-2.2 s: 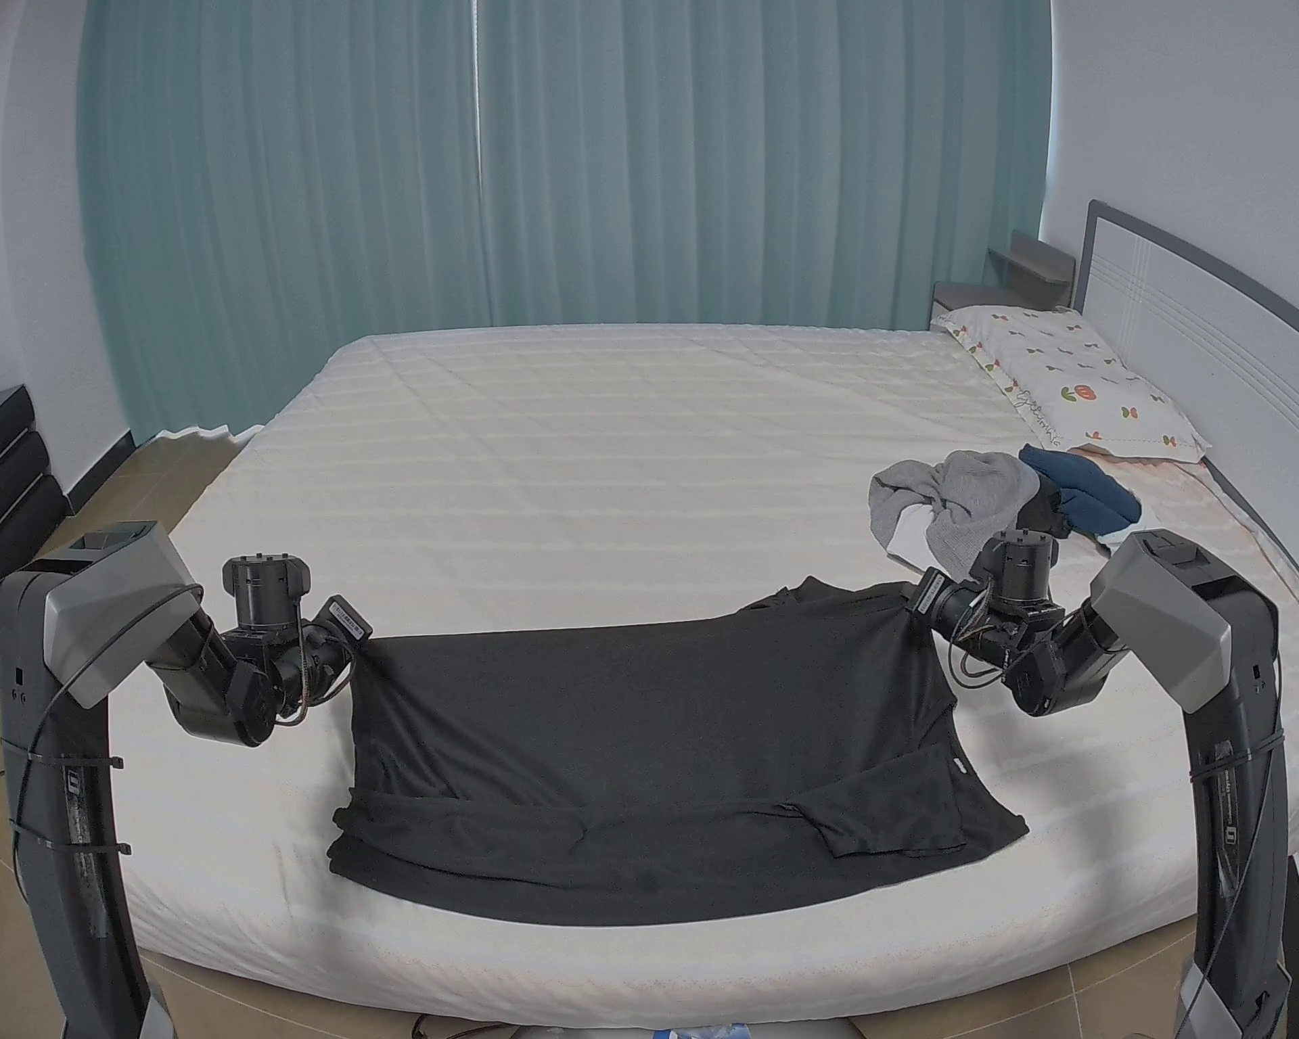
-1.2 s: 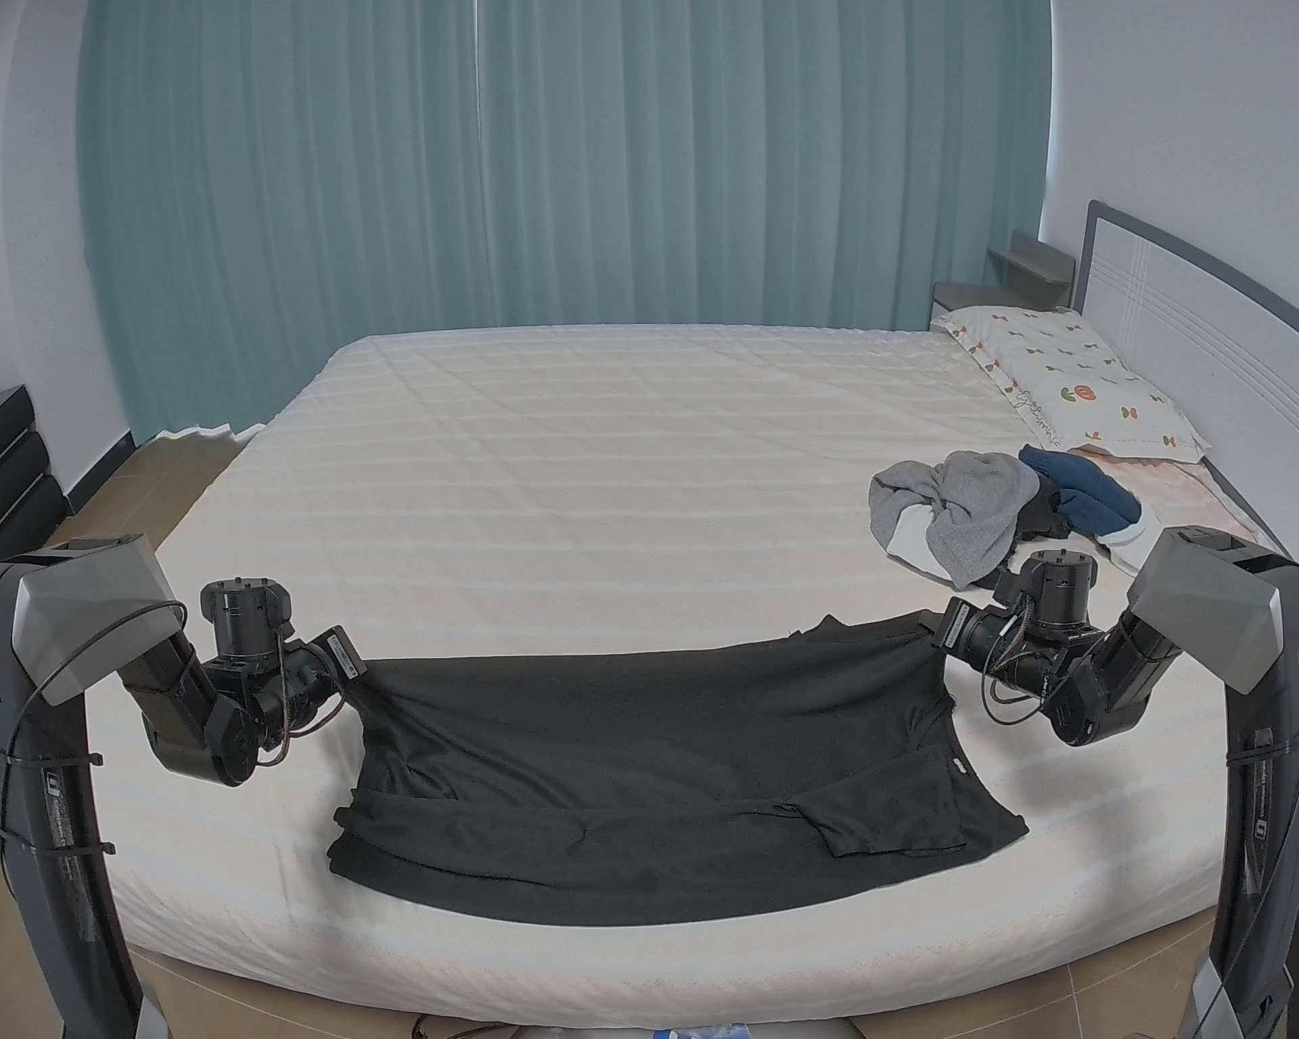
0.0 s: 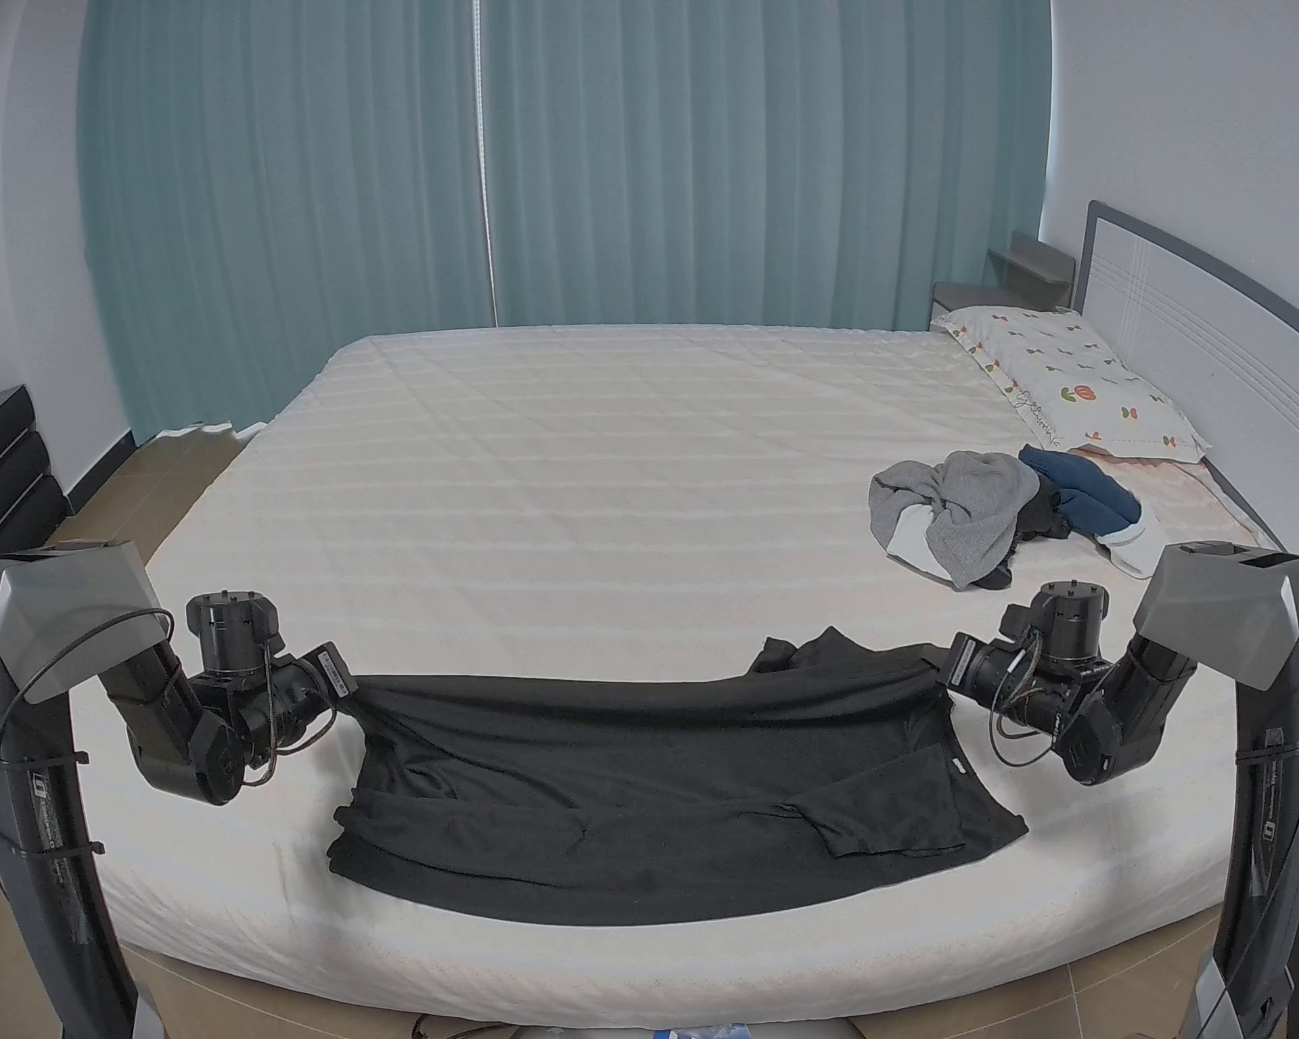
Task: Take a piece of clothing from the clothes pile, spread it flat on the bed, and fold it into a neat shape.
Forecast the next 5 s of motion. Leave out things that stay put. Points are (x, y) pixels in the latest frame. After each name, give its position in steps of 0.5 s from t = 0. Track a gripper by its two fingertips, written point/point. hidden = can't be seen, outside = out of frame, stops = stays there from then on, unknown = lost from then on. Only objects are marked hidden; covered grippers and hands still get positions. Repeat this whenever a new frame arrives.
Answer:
black long-sleeved shirt: (672, 783) (680, 812) stops
robot's left gripper: (337, 670)/(341, 667) (328, 746)/(333, 744) (335, 800)/(341, 799) (295, 803)/(368, 783) (308, 769)/(367, 723) (339, 747)/(385, 701) (355, 749)/(358, 746) (336, 768)/(382, 720) (369, 760)/(379, 750) (347, 717)/(350, 713) (348, 729)/(351, 725)
robot's right gripper: (932, 642)/(935, 643) (943, 723)/(947, 723) (952, 751)/(957, 751) (939, 713)/(995, 728) (931, 678)/(975, 722) (919, 687)/(962, 733) (921, 687)/(964, 734) (921, 687)/(963, 734) (919, 688)/(962, 734) (917, 681)/(961, 728) (913, 676)/(960, 722)

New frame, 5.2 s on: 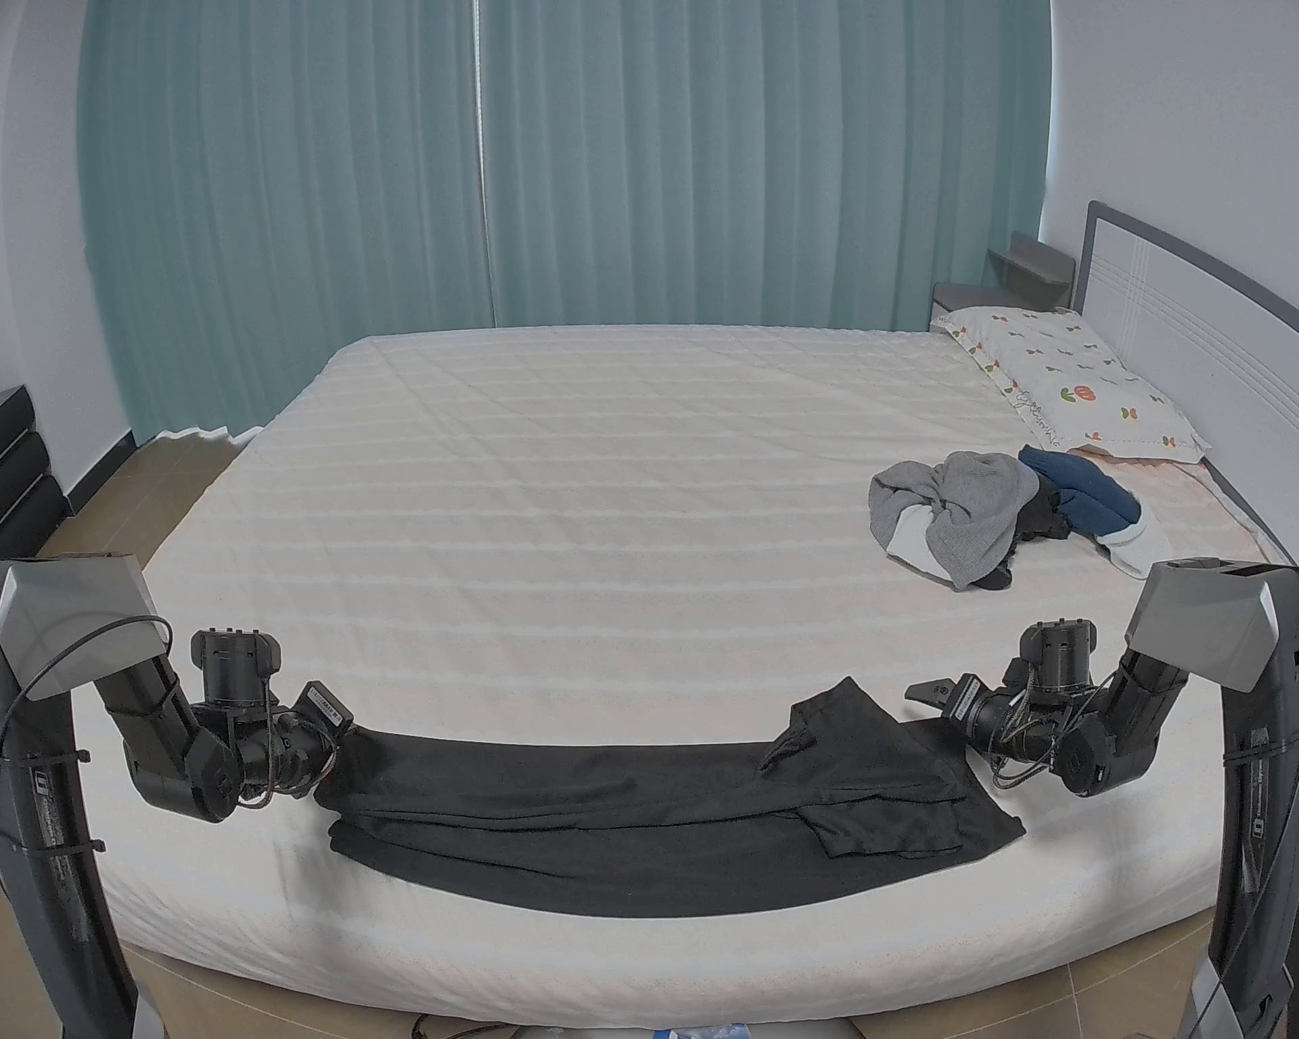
robot's left gripper: (349, 731)/(351, 727) (348, 733)/(350, 729) (348, 736)/(350, 733) (328, 764)/(371, 700) stops
robot's right gripper: (910, 685)/(952, 724) (939, 670)/(942, 673) (931, 667)/(940, 674) (915, 621)/(963, 661) (867, 665)/(923, 687) (890, 695)/(902, 699) (913, 712)/(916, 713) (939, 728)/(942, 729) (912, 707)/(966, 722) (878, 679)/(933, 703) (909, 710)/(912, 711)

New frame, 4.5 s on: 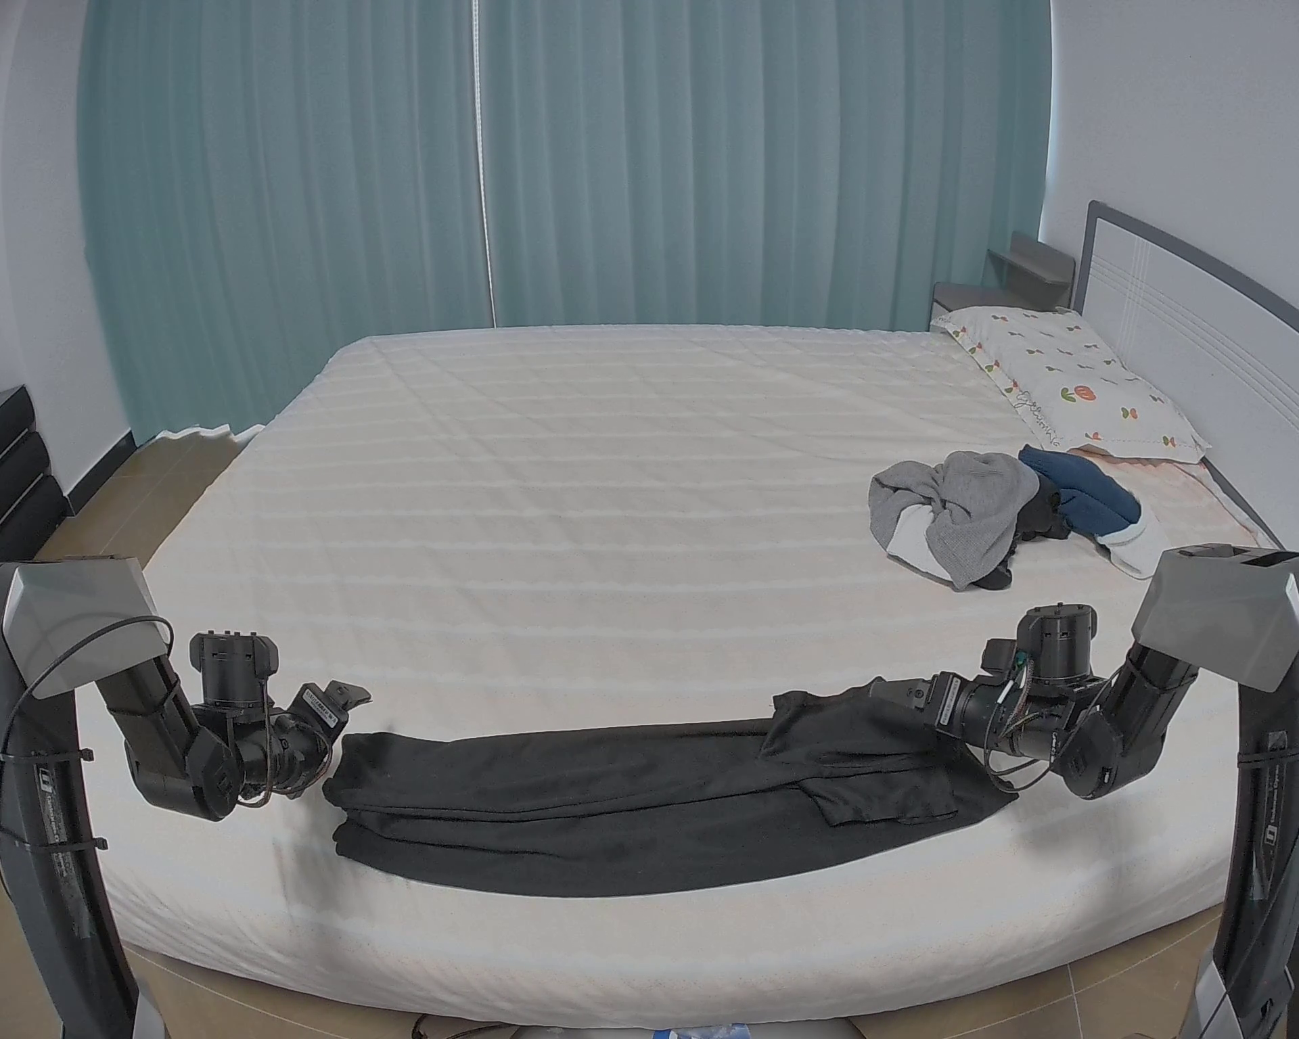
black long-sleeved shirt: (672, 798) (672, 798) (672, 798) (672, 798) (672, 798) (672, 798) (672, 798) (672, 791) (678, 783) (685, 774) (663, 769)
robot's left gripper: (323, 762)/(365, 698) (323, 765)/(367, 702) (318, 772)/(368, 716) (308, 788)/(370, 748) (320, 797)/(383, 767) (343, 802)/(410, 776) (383, 804)/(388, 802) (379, 806)/(385, 804) (381, 776)/(386, 772) (400, 745)/(405, 741) (442, 731)/(448, 726)
robot's right gripper: (878, 679)/(933, 703) (909, 710)/(912, 711) (901, 682)/(952, 714) (961, 671)/(999, 723) (961, 700)/(995, 753) stops

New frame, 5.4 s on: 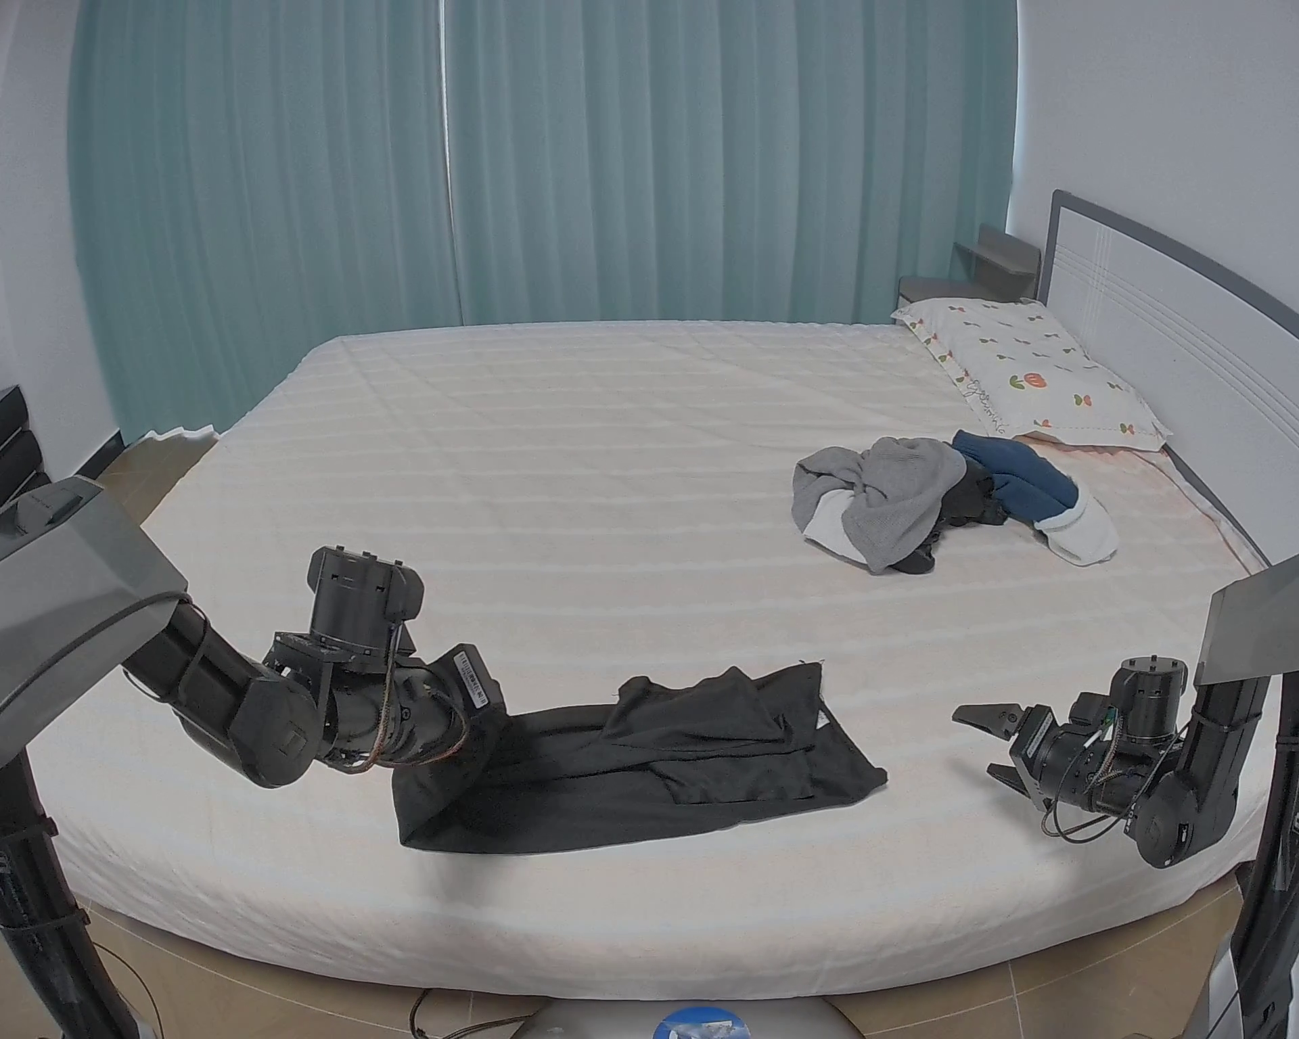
black long-sleeved shirt: (629, 767) (577, 762) (551, 768) (552, 774) (559, 770) (598, 768) (687, 772) (726, 776) (731, 780) stops
robot's left gripper: (486, 705)/(493, 700) (564, 685)/(572, 681) (613, 701)/(622, 698) (579, 713)/(673, 668) (490, 735)/(571, 668) (392, 756)/(444, 674) (371, 774)/(415, 692) (369, 790)/(411, 711) (370, 798)/(412, 719) stops
robot's right gripper: (962, 704)/(994, 758) (960, 707)/(993, 761) (959, 709)/(992, 763) (958, 713)/(990, 767) (951, 715)/(986, 766) (878, 733)/(926, 765) (791, 701)/(860, 730) (773, 684)/(852, 696) (743, 709)/(822, 722) (803, 766)/(877, 779) (831, 760)/(904, 773)

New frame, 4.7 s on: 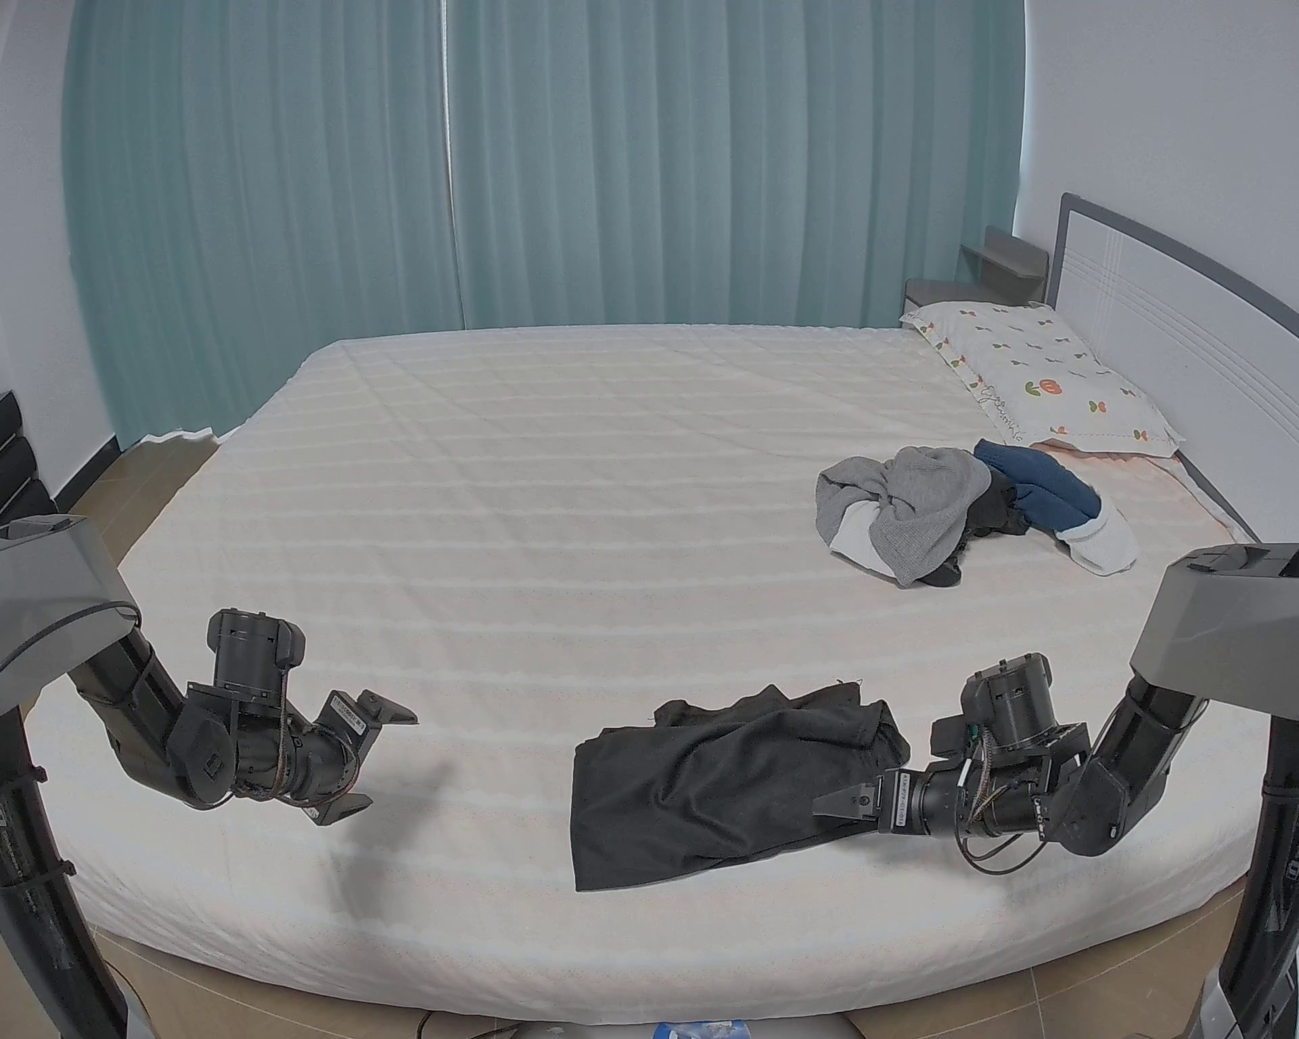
robot's left gripper: (370, 799)/(413, 721) (371, 800)/(414, 722) (371, 800)/(414, 722) (371, 801)/(415, 723) (371, 800)/(415, 723) (388, 782)/(434, 705) (503, 728)/(562, 657) (552, 748)/(622, 694) (591, 730)/(596, 726) (569, 709)/(573, 705) (563, 715)/(567, 712)
robot's right gripper: (819, 794)/(893, 803) (821, 710)/(892, 728) (803, 697)/(873, 717) (820, 713)/(889, 733) (851, 688)/(855, 690) (873, 666)/(876, 668) (868, 680)/(871, 682) (848, 688)/(851, 691) (853, 688)/(857, 690) (858, 674)/(861, 676) (850, 655)/(879, 680)

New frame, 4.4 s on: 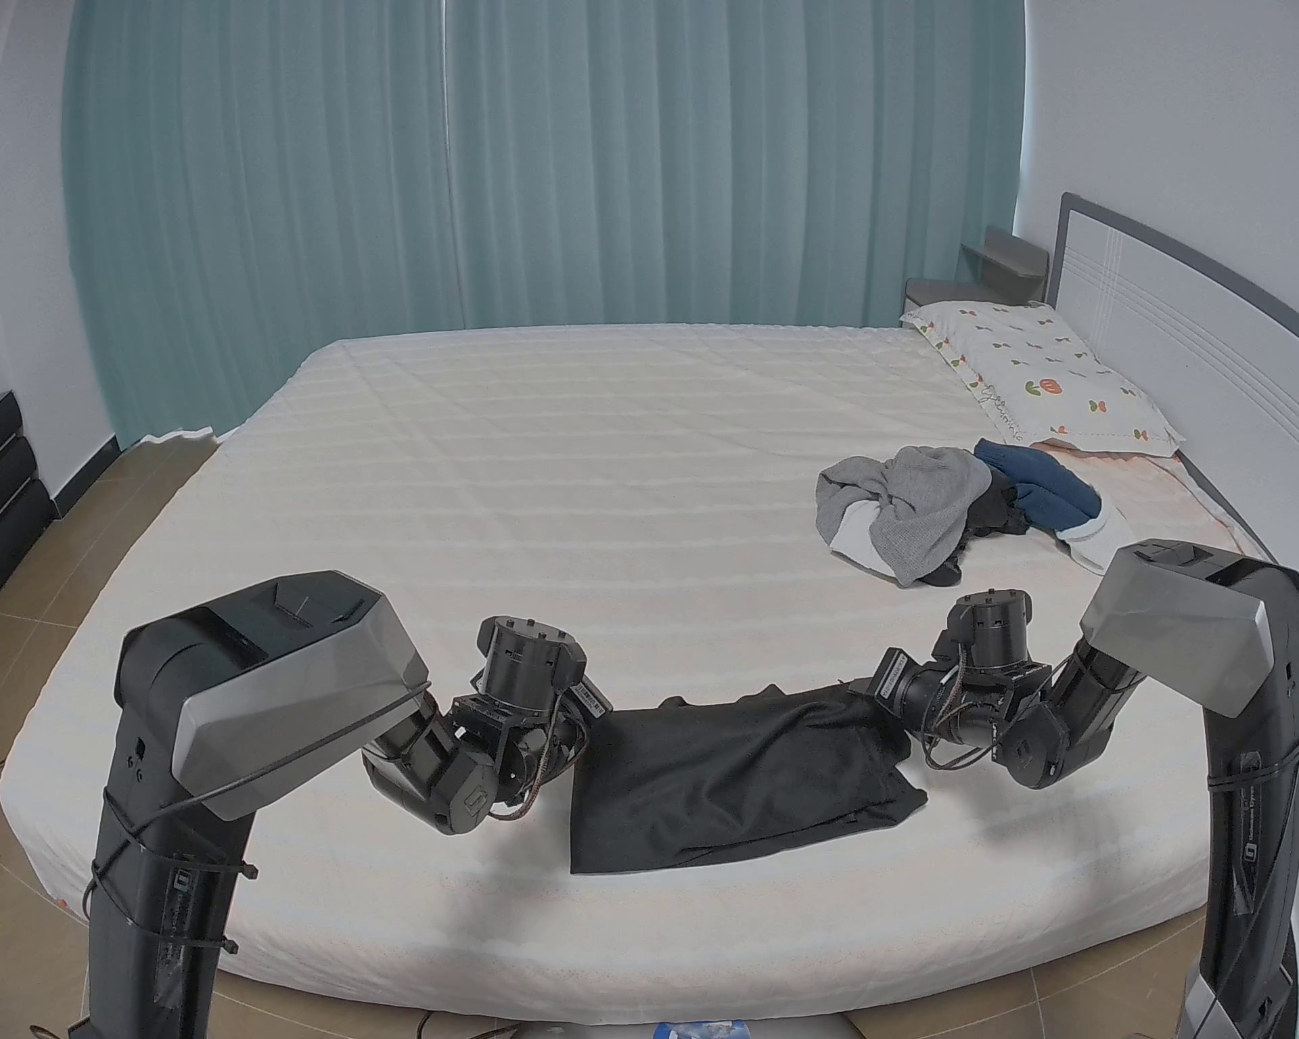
robot's left gripper: (575, 708)/(579, 704) (563, 715)/(567, 711) (564, 718)/(567, 715) (563, 723)/(567, 720) (563, 724)/(567, 721) (563, 725)/(567, 722) (564, 731)/(568, 729) (532, 753)/(600, 704) (506, 743)/(567, 682) (491, 736)/(549, 672) (503, 733)/(562, 670)
robot's right gripper: (856, 678)/(859, 680) (859, 671)/(869, 680) (853, 676)/(909, 715) (840, 734)/(894, 761) (859, 772)/(873, 776) (899, 786)/(903, 787) (908, 808)/(911, 808) (875, 766)/(934, 776) (857, 664)/(909, 700) (842, 682)/(870, 701) (878, 672)/(881, 675)

